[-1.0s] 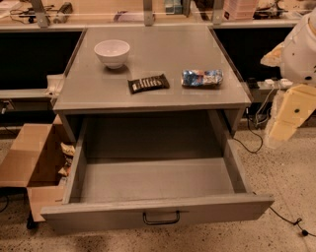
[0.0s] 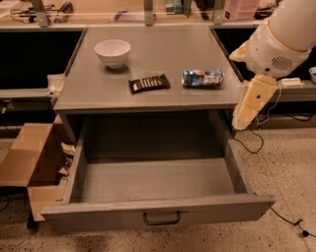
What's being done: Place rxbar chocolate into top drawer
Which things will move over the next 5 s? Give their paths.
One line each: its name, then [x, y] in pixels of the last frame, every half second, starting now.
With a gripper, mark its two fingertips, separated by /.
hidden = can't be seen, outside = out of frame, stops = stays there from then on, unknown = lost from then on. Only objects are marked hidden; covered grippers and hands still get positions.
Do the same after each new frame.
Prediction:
robot gripper: [238, 127]/[230, 58] [215, 126]/[202, 65] [208, 125]/[193, 67] [191, 116]/[176, 64] [175, 108]/[167, 60] [165, 102]/[161, 58] [156, 100]/[156, 60] [153, 100]/[154, 63] [149, 102]/[151, 66] [148, 101]/[151, 70] [146, 95]/[148, 74]

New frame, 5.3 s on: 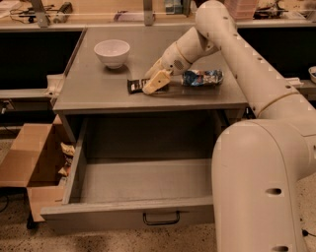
black chocolate rxbar: [148, 86] [147, 76] [148, 67] [162, 80] [173, 97] [179, 113] [175, 135] [170, 155] [166, 164] stops
robot gripper: [145, 92]/[146, 76] [145, 81]/[144, 66] [146, 73]/[144, 55] [158, 87]/[157, 67] [167, 104]/[167, 85] [172, 121]/[173, 102] [169, 142]/[169, 125] [167, 160]/[168, 145] [163, 168]/[165, 155] [161, 167]/[166, 148] [159, 166]/[166, 142]

